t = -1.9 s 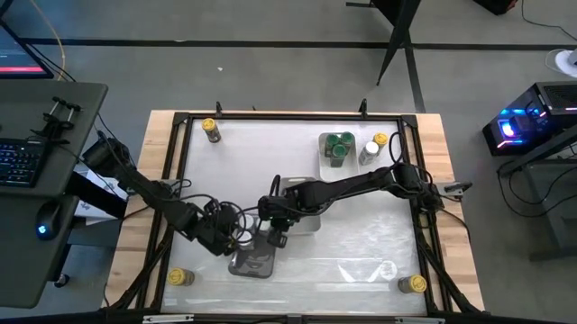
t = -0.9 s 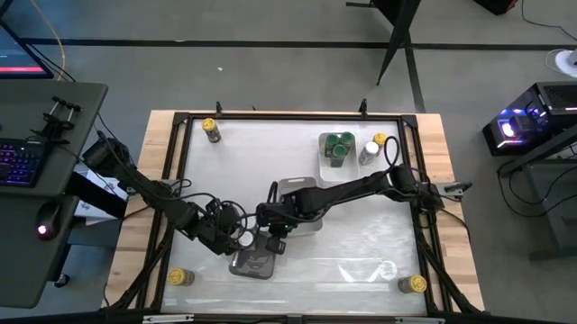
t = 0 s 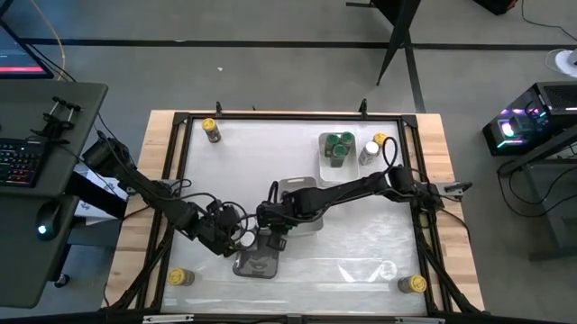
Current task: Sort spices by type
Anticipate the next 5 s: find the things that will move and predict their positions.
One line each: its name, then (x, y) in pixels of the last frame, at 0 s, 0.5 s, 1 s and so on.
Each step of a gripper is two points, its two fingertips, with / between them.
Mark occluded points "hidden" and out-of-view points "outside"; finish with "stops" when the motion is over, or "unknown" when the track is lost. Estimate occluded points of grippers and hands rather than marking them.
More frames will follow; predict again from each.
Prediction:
robot's left gripper: (239, 228)/(239, 228) (228, 228)/(228, 228) (219, 241)/(219, 241) (224, 151)/(224, 151) (213, 105)/(221, 110) (203, 120)/(219, 126) (198, 115)/(214, 117) (199, 118)/(215, 120) (202, 125)/(218, 127) (202, 127)/(217, 128) (207, 128)/(217, 129)
robot's right gripper: (274, 225)/(274, 225) (285, 207)/(285, 207) (316, 202)/(316, 202) (327, 198)/(327, 198) (324, 174)/(327, 169) (323, 163)/(331, 151) stops

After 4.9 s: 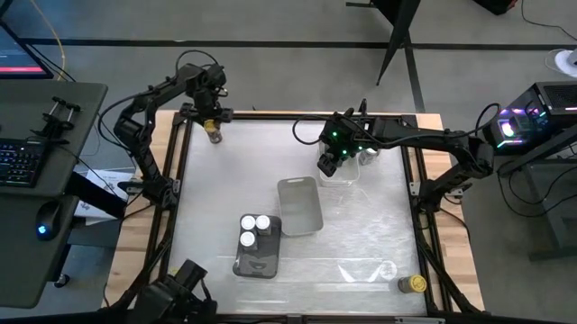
yellow-capped spice jar: (213, 131) (236, 110) (284, 181) (285, 184) (287, 186) (290, 188) stops
robot's left gripper: (206, 128)/(216, 129) (224, 108)/(233, 112) (273, 169)/(276, 180) (281, 172)/(281, 183) (282, 175)/(281, 188) (287, 176)/(286, 190) (287, 177)/(286, 191) (288, 180)/(286, 194) (288, 173)/(288, 189) (286, 170)/(287, 186) (268, 177)/(274, 189)
robot's right gripper: (318, 164)/(326, 152) (334, 143)/(344, 132) (344, 137)/(354, 128) (335, 148)/(346, 143) (335, 149)/(346, 143) (335, 149)/(346, 143) (335, 149)/(346, 143) (335, 149)/(346, 143) (335, 149)/(346, 143) (341, 173)/(349, 165) (369, 135)/(375, 132)

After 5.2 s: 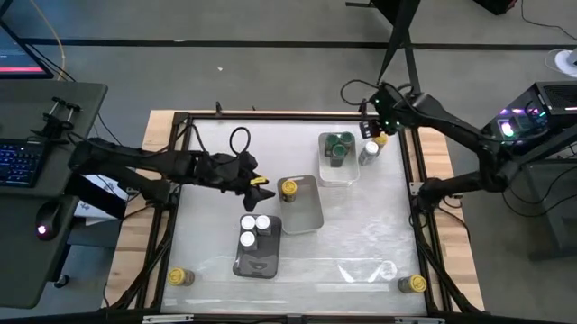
yellow-capped spice jar: (378, 144) (378, 144) (378, 144) (379, 145) (380, 144) (380, 140) (380, 136) (336, 178) (312, 195) (308, 191) (307, 189)
robot's left gripper: (269, 182)/(275, 194) (269, 186)/(274, 197) (268, 186)/(273, 198) (266, 187)/(271, 199) (266, 187)/(271, 199) (266, 187)/(271, 199) (266, 188)/(271, 201) (266, 189)/(270, 201) (261, 190)/(266, 203) stops
robot's right gripper: (372, 131)/(384, 129) (376, 127)/(391, 131) (373, 133)/(388, 138) (375, 138)/(390, 143) (372, 142)/(387, 145) (379, 143)/(391, 143) (380, 131)/(392, 132) (323, 167)/(328, 163) (312, 192)/(316, 181) (307, 193)/(309, 181) (306, 192)/(306, 178)

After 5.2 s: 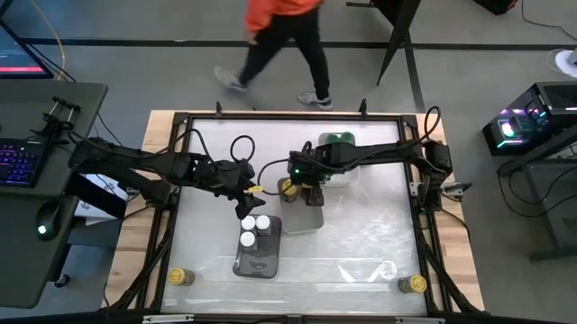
robot's left gripper: (260, 190)/(265, 202) (260, 188)/(265, 201) (260, 187)/(265, 201) (259, 186)/(265, 200) (259, 186)/(265, 200) (259, 186)/(265, 200) (259, 186)/(265, 200) (247, 197)/(251, 211) (248, 202)/(251, 217) (250, 197)/(253, 212) (255, 196)/(258, 210)
robot's right gripper: (305, 191)/(305, 177) (304, 189)/(303, 175) (302, 191)/(301, 176) (305, 189)/(306, 174) (303, 193)/(302, 178) (303, 191)/(301, 176) (306, 196)/(303, 176) (315, 196)/(316, 175) (381, 251)/(391, 232) (412, 277)/(430, 262) (407, 291)/(423, 276)

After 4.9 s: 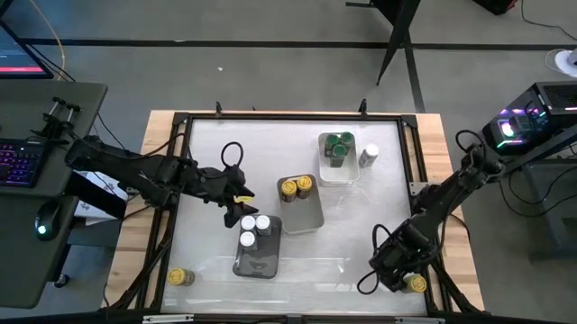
yellow-capped spice jar: (412, 284) (412, 284) (412, 285) (395, 278) (356, 259) (303, 220) (293, 210) (296, 204) (308, 203) stops
robot's left gripper: (255, 196)/(258, 210) (255, 196)/(258, 210) (255, 196)/(258, 210) (255, 196)/(258, 210) (259, 195)/(262, 209) (260, 195)/(263, 208) (258, 201)/(261, 215) (269, 208)/(274, 222) (269, 215)/(271, 229) (269, 214)/(271, 228) (258, 210)/(259, 225)
robot's right gripper: (405, 290)/(421, 275) (411, 291)/(427, 276) (413, 300)/(427, 285) (413, 298)/(423, 287) (368, 268)/(376, 258) (319, 224)/(322, 212) (308, 217)/(312, 205) (307, 210)/(312, 198) (320, 210)/(328, 200) (319, 212)/(329, 199) (325, 209)/(333, 194)

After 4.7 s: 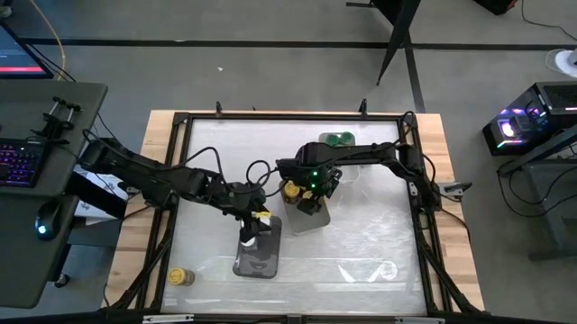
yellow-capped spice jar: (181, 277) (181, 277) hidden hidden (181, 277) (181, 277) (181, 277) (182, 278) (183, 278) (235, 231) (288, 214)
robot's left gripper: (269, 214)/(271, 228) (250, 202)/(254, 215) (204, 278)/(205, 295) (179, 276)/(175, 297) (182, 269)/(178, 289) (176, 264)/(171, 283) (178, 269)/(173, 288) (182, 269)/(177, 288) (185, 274)/(183, 287) (222, 214)/(223, 227) (294, 200)/(292, 213)
robot's right gripper: (319, 212)/(329, 199) (327, 193)/(337, 177) (331, 175)/(343, 159) (331, 179)/(342, 162) (330, 181)/(342, 165) (330, 181)/(342, 165) (330, 181)/(342, 166) (330, 181)/(342, 165) (332, 181)/(344, 165) (349, 167)/(363, 153) (348, 168)/(363, 155)

